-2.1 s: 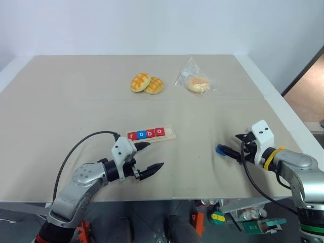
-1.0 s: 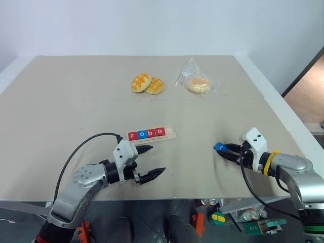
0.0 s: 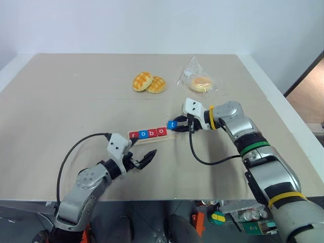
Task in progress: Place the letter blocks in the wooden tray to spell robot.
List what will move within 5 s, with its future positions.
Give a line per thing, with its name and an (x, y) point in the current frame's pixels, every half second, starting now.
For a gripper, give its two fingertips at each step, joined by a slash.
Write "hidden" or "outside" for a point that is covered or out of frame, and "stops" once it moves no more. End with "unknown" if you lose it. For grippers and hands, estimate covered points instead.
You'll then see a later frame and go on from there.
blue letter t block: (172, 125) (170, 130) (168, 131) (168, 131) (167, 131) (167, 131) stops
right gripper: (172, 130)/(173, 120) (169, 134)/(170, 125) (167, 135)/(168, 126) (167, 136)/(168, 126) (166, 135)/(168, 126) (166, 135)/(167, 126) stops

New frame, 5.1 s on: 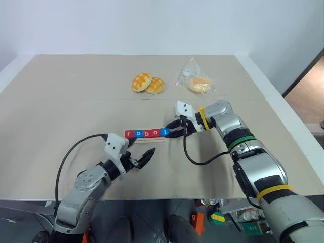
right gripper: (165, 137)/(165, 128) (166, 137)/(167, 128) (166, 137)/(167, 128) (165, 136)/(167, 126) (165, 135)/(169, 123) (167, 135)/(172, 118) (172, 121)/(179, 111) (181, 124)/(186, 123) (178, 128)/(183, 127) (173, 130)/(178, 128) (171, 127)/(176, 126)

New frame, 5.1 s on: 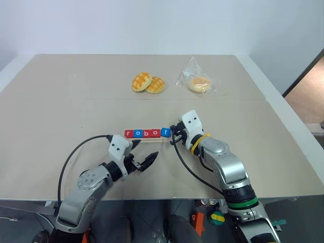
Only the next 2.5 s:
left gripper: (141, 140)/(158, 151) (141, 140)/(159, 151) (141, 140)/(159, 151) (141, 140)/(159, 151) (136, 137)/(154, 148) (127, 133)/(145, 144)
right gripper: (170, 127)/(175, 126) (169, 129)/(174, 127) (168, 131)/(173, 130) (167, 130)/(172, 128) (170, 127)/(176, 124) (175, 123)/(183, 118)

